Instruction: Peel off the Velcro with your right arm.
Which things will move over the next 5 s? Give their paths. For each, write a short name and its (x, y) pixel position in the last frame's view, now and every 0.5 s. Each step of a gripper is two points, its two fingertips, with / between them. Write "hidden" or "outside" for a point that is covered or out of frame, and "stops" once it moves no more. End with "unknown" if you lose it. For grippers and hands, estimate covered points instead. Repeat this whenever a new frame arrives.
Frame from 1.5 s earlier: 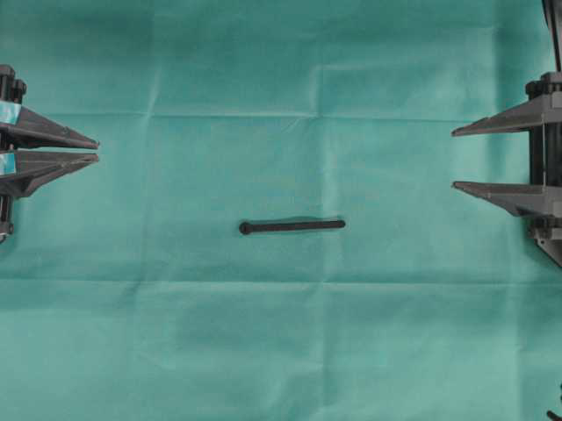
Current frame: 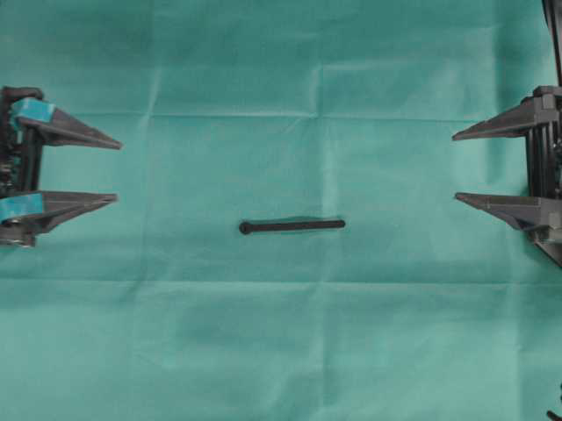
robot's left gripper: (120, 141)/(112, 207) (189, 147)/(184, 212) (244, 156)/(241, 219) (251, 169)/(249, 230) (256, 183)/(255, 239) (266, 196)/(265, 248) (276, 199)/(277, 247) (284, 206)/(285, 252) (283, 226)/(283, 238) (284, 227)/(284, 233) (287, 232)/(286, 238)

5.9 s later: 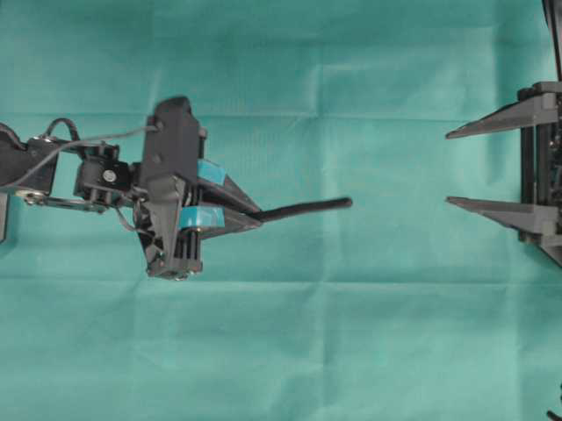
black Velcro strap: (291, 211) (280, 192) (275, 185) (272, 186) (272, 185) (271, 184) stops
robot's left gripper: (266, 221)/(266, 229) (262, 204)/(262, 210) (254, 204)/(254, 209) stops
robot's right gripper: (460, 202)/(455, 136) (422, 206)/(420, 143) (403, 192)/(404, 129) (380, 194)/(381, 131) (355, 196)/(354, 135) (345, 203)/(342, 142) (341, 204)/(338, 143) (334, 205)/(331, 144) (330, 193)/(329, 158) (325, 185)/(324, 168) (324, 176)/(323, 159)

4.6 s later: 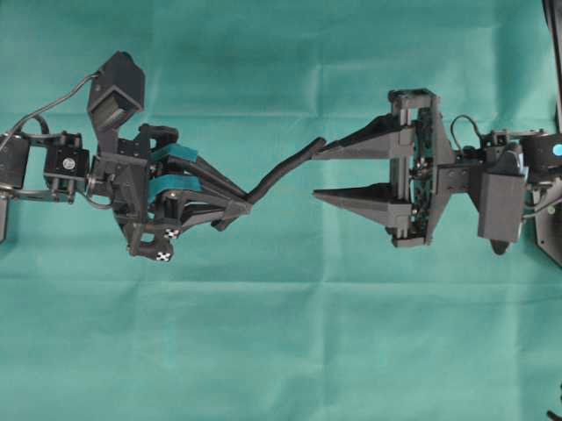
robot's right gripper: (324, 184)/(323, 168) (324, 174)/(323, 157) (324, 161)/(324, 144) (325, 161)/(326, 145) (332, 161)/(332, 144) (333, 160)/(334, 144) (331, 169)/(331, 152) (329, 170)/(329, 153) (322, 160)/(322, 160) (323, 162)/(322, 162) (310, 187)/(310, 187)

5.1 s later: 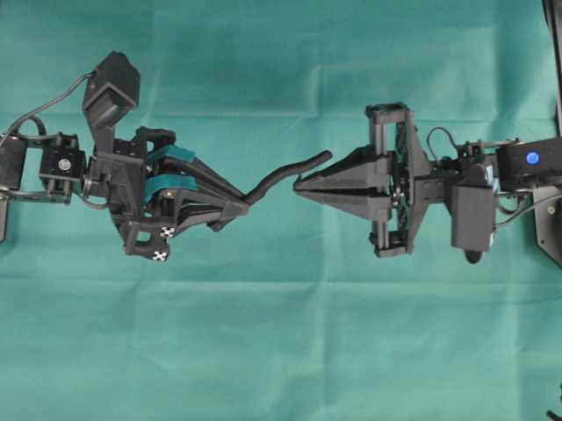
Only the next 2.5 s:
black Velcro strap: (272, 181) (273, 183) (272, 185) (263, 189) (261, 198) (262, 203)
robot's left gripper: (249, 201)/(250, 206) (250, 200)/(251, 205) (251, 198)/(251, 203) (250, 198)/(250, 203) (250, 194)/(250, 199) (251, 188)/(251, 193)
robot's right gripper: (305, 191)/(305, 191) (290, 205)/(290, 205) (272, 223)/(272, 223) (255, 236)/(255, 236) (262, 258)/(262, 258) (270, 269)/(270, 269)

